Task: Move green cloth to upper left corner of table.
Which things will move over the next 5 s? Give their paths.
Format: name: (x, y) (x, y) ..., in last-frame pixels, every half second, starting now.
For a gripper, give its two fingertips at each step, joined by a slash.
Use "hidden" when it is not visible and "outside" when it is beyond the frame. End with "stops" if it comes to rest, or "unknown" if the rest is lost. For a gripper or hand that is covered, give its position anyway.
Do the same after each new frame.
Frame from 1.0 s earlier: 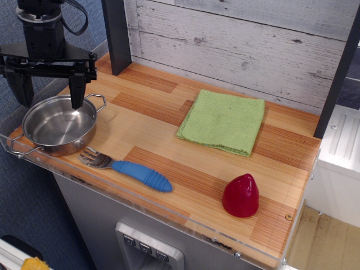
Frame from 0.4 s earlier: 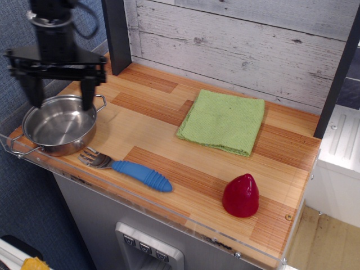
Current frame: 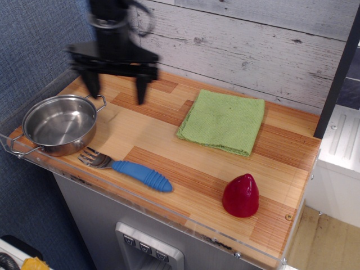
green cloth: (223, 121) (223, 121) (223, 121) (222, 121) (206, 115) (174, 104) (147, 99) (135, 100) (130, 100) stops
black gripper: (95, 96)/(141, 103) (167, 101)/(207, 107) (200, 115)/(237, 120) (200, 117)/(235, 124) (185, 109)/(218, 119) (155, 96)/(185, 107) (128, 91)/(157, 102) (116, 92)/(145, 104) (104, 74)/(136, 86) (109, 69)/(144, 81) (112, 66)/(149, 78)

